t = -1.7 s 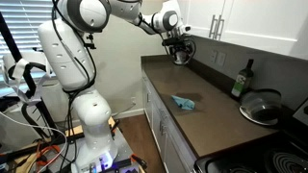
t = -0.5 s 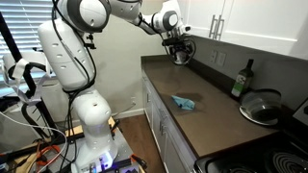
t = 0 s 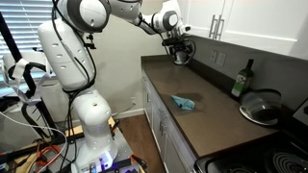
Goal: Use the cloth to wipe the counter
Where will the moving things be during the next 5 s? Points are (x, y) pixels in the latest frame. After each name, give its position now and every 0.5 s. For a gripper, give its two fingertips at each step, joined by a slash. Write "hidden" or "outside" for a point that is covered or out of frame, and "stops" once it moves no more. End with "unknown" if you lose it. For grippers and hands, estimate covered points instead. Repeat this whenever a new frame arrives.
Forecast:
gripper: (189, 59)/(177, 60) (189, 59)/(177, 60) (189, 59)/(177, 60) (189, 59)/(177, 60) (193, 72)/(182, 72) (195, 79)/(184, 78) (194, 81)/(183, 79) (194, 84)/(183, 82) (190, 90)/(181, 86) (189, 96)/(180, 92) (190, 98)/(182, 94)

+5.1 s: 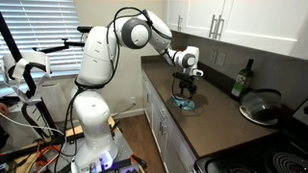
light blue cloth: (184, 102) (184, 102) (184, 102) (184, 103) (184, 103) (183, 102) (180, 100) (176, 97) (176, 95) (177, 91) (184, 91)
gripper: (190, 99)/(182, 94) (191, 99)/(182, 95) (190, 103)/(182, 98) (188, 105)/(184, 103) (186, 105)/(186, 104) (185, 105)/(185, 104) (181, 102)/(181, 102) (178, 98)/(177, 98) (178, 96)/(178, 96) (179, 93)/(179, 93) (183, 90)/(183, 90)

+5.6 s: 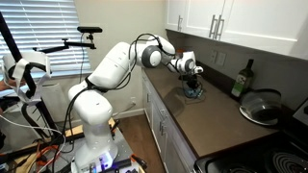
light blue cloth: (193, 92) (205, 97) (213, 103) (213, 109) (209, 114) (200, 112) (192, 109) (185, 105) (179, 100) (175, 97) (174, 94)
gripper: (195, 92)/(195, 92) (206, 97)/(206, 97) (214, 104)/(214, 104) (216, 112)/(216, 112) (210, 116)/(209, 116) (201, 114)/(200, 114) (192, 111)/(191, 111) (186, 107)/(186, 107) (181, 103)/(180, 102) (176, 99)/(176, 99) (175, 95)/(174, 95)

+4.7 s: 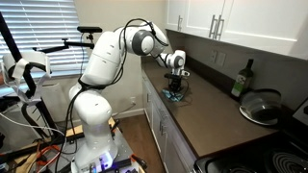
light blue cloth: (173, 95) (175, 93) (185, 94) (199, 99) (212, 107) (213, 112) (206, 109) (198, 106) (190, 101) (183, 97) (180, 94)
gripper: (175, 97)/(174, 97) (177, 95)/(177, 95) (187, 95)/(187, 95) (200, 100)/(200, 100) (214, 108)/(213, 108) (214, 114)/(214, 114) (208, 113)/(207, 113) (199, 108)/(199, 108) (191, 103)/(191, 103) (184, 98)/(184, 98) (181, 95)/(180, 95)

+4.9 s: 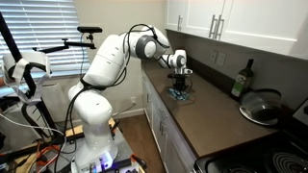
light blue cloth: (179, 94) (184, 94) (190, 94) (197, 96) (205, 99) (213, 103) (217, 110) (217, 115) (213, 118) (198, 111) (189, 105)
gripper: (181, 96)/(180, 96) (182, 94)/(181, 94) (191, 93)/(190, 93) (197, 96)/(197, 96) (205, 100)/(205, 100) (214, 105)/(214, 105) (217, 110)/(217, 110) (217, 117)/(216, 117) (213, 119)/(212, 119) (199, 113)/(199, 113) (190, 106)/(189, 106)

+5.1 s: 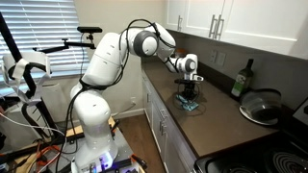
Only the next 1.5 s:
light blue cloth: (187, 103) (183, 99) (180, 97) (179, 97)
gripper: (188, 105)/(188, 105) (184, 100)/(184, 100) (183, 99)/(181, 98) (184, 95)/(177, 93)

